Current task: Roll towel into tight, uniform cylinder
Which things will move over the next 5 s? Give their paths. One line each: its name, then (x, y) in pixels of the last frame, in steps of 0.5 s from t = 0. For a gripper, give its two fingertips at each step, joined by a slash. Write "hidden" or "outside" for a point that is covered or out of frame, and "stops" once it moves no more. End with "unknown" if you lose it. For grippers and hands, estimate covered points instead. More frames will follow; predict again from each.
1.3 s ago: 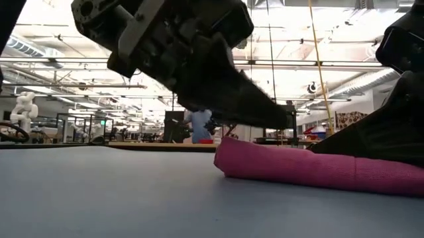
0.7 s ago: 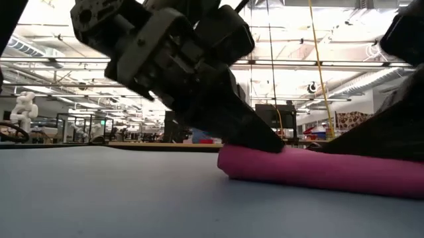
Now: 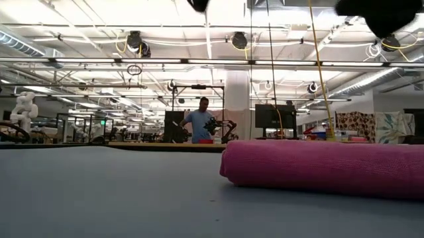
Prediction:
robot's left gripper: outside outside (171, 47)/(171, 47) (160, 80)/(160, 80) (141, 84)/(141, 84) (128, 78)/(128, 77) (115, 64)/(114, 64) (101, 56)/(101, 56) (100, 50)/(100, 50) stops
robot's right gripper: (338, 24)/(337, 25) (321, 6)/(321, 6) (327, 57)/(327, 57) (329, 89)/(328, 89) (332, 83)/(332, 83) (341, 75)/(341, 75) (355, 59)/(355, 59) (364, 51)/(364, 51) (358, 56)/(358, 57) (355, 59)/(355, 59) (354, 59)/(353, 59)

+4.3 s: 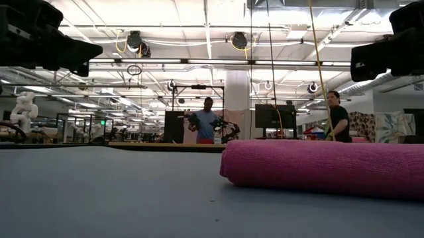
robot's left gripper: (99, 51)/(99, 51) (99, 52)/(99, 52) (99, 53)/(99, 53) (99, 54)/(99, 54) (99, 55)/(99, 55) (104, 59)/(103, 59) stops

